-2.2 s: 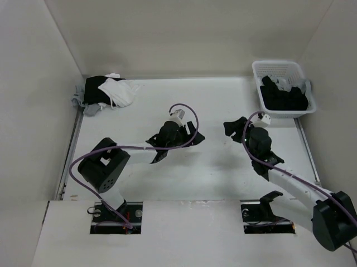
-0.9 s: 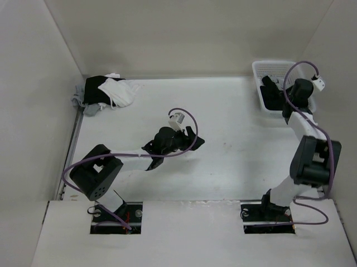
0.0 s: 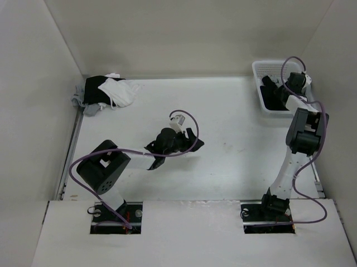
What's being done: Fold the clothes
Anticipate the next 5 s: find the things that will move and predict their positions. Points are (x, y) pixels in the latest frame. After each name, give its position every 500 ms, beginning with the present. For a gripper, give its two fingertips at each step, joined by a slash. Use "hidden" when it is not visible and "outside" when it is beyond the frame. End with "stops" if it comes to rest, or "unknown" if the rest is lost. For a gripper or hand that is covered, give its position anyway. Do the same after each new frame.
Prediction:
black tank top: (282, 97) (277, 97) (261, 108) (201, 142) (192, 136) (192, 135) (192, 135) (192, 135) (192, 135) (178, 137) (157, 140)
robot's left gripper: (195, 142)/(203, 143) (194, 140)/(202, 141) (169, 128)/(178, 125) (158, 129)/(166, 126) (168, 144)/(174, 144) (207, 160)/(213, 163) (204, 170)/(210, 172) (201, 172)/(207, 174) (203, 170)/(205, 171) (171, 139)/(173, 138) (120, 137)/(121, 136)
robot's right gripper: (278, 92)/(278, 92) (295, 50)/(295, 50) (313, 18)/(313, 18) (198, 41)/(198, 41) (198, 58)/(201, 60) (228, 127)/(229, 127) (240, 135)/(244, 138) (238, 135)/(241, 138) (231, 136)/(235, 138) (222, 145)/(227, 148) (203, 170)/(211, 172)

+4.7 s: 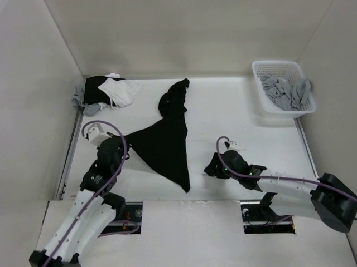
black tank top: (167, 138) (149, 142) (161, 140) (175, 137) (187, 133) (198, 126) (209, 118) (189, 125) (179, 128) stops
robot's left gripper: (123, 137)/(124, 136) (125, 134)/(126, 133) (148, 124)/(150, 123) (142, 114)/(144, 113) (133, 125)/(135, 125) (135, 127)/(136, 126) (148, 121)/(150, 121) (145, 135)/(146, 134) (139, 137)/(141, 136) (127, 131)/(128, 130) (125, 131)/(126, 130)
robot's right gripper: (205, 170)/(213, 171) (174, 158)/(183, 160) (159, 140)/(161, 141) (193, 124)/(193, 124) (192, 103)/(192, 103) (193, 85)/(193, 85) (229, 88)/(229, 88) (196, 99)/(199, 100) (201, 129)/(202, 129) (203, 140)/(209, 141) (201, 138)/(204, 138)

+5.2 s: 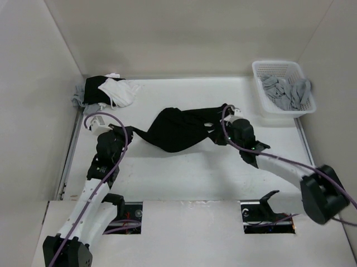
black tank top: (179, 127) (182, 124) (189, 129) (176, 105) (173, 70) (172, 106) (170, 140) (172, 130) (173, 119) (174, 113) (174, 113)
robot's left gripper: (130, 127)/(131, 126) (113, 90)/(114, 90) (82, 65)/(83, 64) (114, 60)/(116, 59) (90, 42)/(91, 41) (113, 126)/(114, 125) (118, 155)/(118, 154) (125, 119)/(126, 118) (127, 82)/(129, 79) (141, 114)/(145, 110) (129, 139)/(134, 132)
robot's right gripper: (208, 134)/(208, 134) (257, 105)/(257, 105) (268, 54)/(268, 54) (224, 38)/(224, 38) (245, 13)/(245, 13) (220, 131)/(220, 131) (215, 175)/(215, 175) (218, 115)/(218, 115) (215, 77)/(216, 77) (208, 110)/(208, 110) (206, 133)/(210, 134)

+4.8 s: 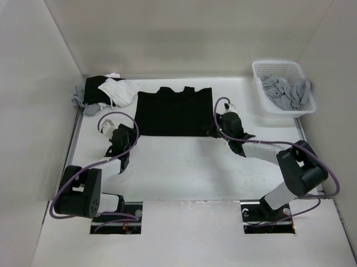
black tank top: (174, 113) (174, 113) (174, 113) (175, 115) (176, 120) (181, 149) (177, 161) (179, 149) (180, 136) (180, 131) (183, 134)
robot's left gripper: (131, 136)/(136, 130) (132, 135)/(133, 131) (132, 133)/(132, 132) (132, 133)/(133, 132) (130, 121)/(130, 120) (103, 119)/(103, 119) (128, 129)/(129, 128) (133, 102)/(134, 101) (131, 128)/(132, 127) (131, 137)/(134, 133) (153, 128)/(156, 126)
robot's right gripper: (202, 126)/(203, 126) (208, 133)/(212, 135) (211, 132)/(217, 136) (213, 133)/(214, 133) (223, 126)/(223, 126) (270, 128)/(270, 128) (227, 122)/(227, 122) (227, 100)/(227, 100) (228, 130)/(228, 130) (222, 138)/(228, 143) (214, 130)/(216, 132)

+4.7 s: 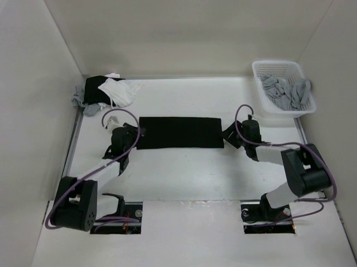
black tank top: (180, 132) (186, 136) (192, 139) (185, 137) (180, 138) (178, 138) stops
robot's left gripper: (141, 132)/(144, 129) (154, 127)/(157, 125) (160, 129)/(163, 127) (156, 127)/(159, 125) (148, 127)/(150, 125) (172, 130)/(176, 128) (163, 138)/(166, 136) (159, 143)/(162, 140) (161, 130)/(165, 128) (161, 132)/(165, 129) (163, 133)/(167, 131)
robot's right gripper: (220, 134)/(226, 139) (214, 132)/(214, 132) (226, 138)/(226, 138) (194, 118)/(194, 118) (161, 124)/(169, 126) (186, 120)/(186, 120) (178, 131)/(178, 131) (171, 120)/(171, 120) (178, 118)/(179, 119) stops

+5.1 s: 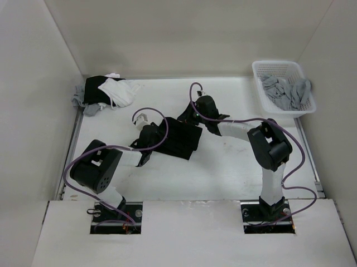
robot's left gripper: (163, 134)/(167, 132) (164, 131)/(166, 129) (163, 133)/(164, 132) (158, 137)/(160, 135) (164, 131)/(168, 128) (165, 128)/(167, 127) (162, 135)/(163, 134) (157, 134)/(160, 132) (173, 118)/(176, 116) (157, 124)/(160, 121) (154, 127)/(160, 124)
robot's right gripper: (178, 119)/(179, 119) (177, 119)/(179, 119) (179, 123)/(180, 123) (180, 113)/(182, 114) (181, 117)/(184, 118) (177, 119)/(178, 120) (178, 118)/(178, 119) (181, 119)/(185, 121) (192, 135)/(192, 135) (192, 134)/(196, 136) (204, 129)/(215, 133)

